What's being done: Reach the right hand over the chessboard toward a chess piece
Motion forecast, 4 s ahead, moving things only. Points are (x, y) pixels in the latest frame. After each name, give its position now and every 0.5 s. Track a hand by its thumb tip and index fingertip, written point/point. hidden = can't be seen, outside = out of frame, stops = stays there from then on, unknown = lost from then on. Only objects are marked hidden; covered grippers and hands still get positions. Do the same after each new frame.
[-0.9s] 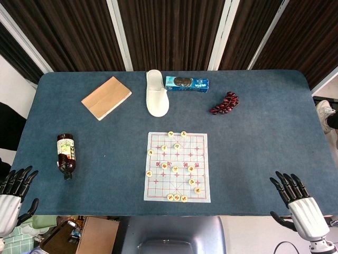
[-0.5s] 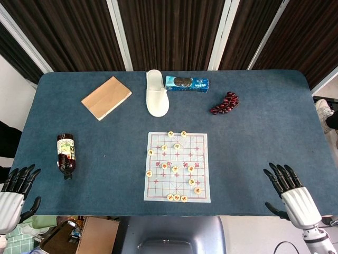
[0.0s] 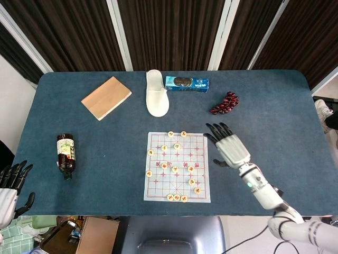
round wooden chess piece: (164, 148) (164, 148) (164, 148) (164, 148) (165, 147) (156, 150) (150, 152) stops
left robot hand: (33, 193)/(32, 165) (30, 192)/(27, 164) (27, 192)/(24, 164) (25, 192)/(22, 164) (24, 193)/(21, 165) (24, 193)/(21, 165) stops
right robot hand: (214, 160)/(204, 134) (178, 148)/(172, 134) (168, 153)/(163, 142) (164, 152)/(160, 144) (164, 151)/(161, 144) (154, 154)/(152, 147) (149, 155)/(147, 149) stops

